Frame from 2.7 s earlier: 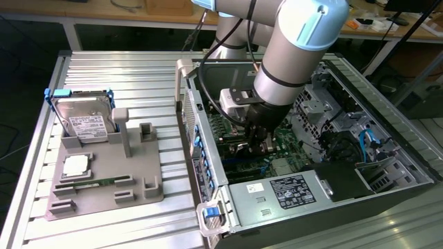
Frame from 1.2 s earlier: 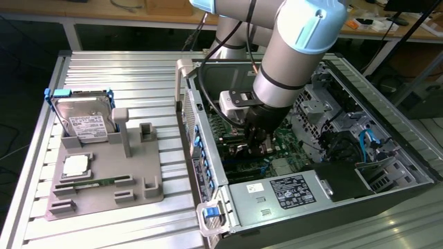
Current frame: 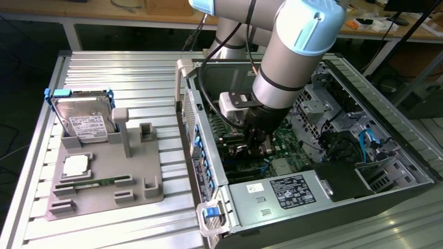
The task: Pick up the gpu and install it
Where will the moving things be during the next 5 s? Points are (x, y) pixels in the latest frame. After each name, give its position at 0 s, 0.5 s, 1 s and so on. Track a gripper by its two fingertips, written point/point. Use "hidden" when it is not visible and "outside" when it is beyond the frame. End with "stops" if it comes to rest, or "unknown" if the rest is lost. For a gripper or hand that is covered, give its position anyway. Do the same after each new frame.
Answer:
gripper: (244, 148)/(246, 154) (244, 148)/(246, 154) (244, 149)/(246, 155) (243, 150)/(245, 156) (243, 150)/(245, 156) (243, 150)/(245, 156) (243, 150)/(245, 156) (243, 149)/(246, 157) (243, 147)/(247, 158) (245, 143)/(249, 155) (247, 139)/(251, 151)

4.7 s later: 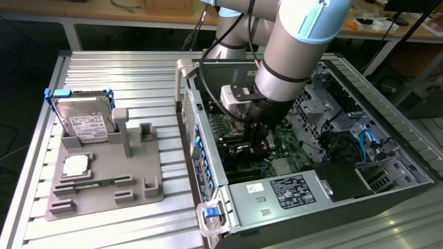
gripper: (246, 141)/(250, 153) (248, 139)/(252, 150) (249, 142)/(250, 146) (250, 144)/(250, 144) (250, 144)/(250, 144) (250, 144)/(250, 144) (246, 145)/(246, 145) (239, 146)/(239, 146) (234, 146)/(234, 146) (231, 142)/(231, 143) (229, 141)/(229, 141)

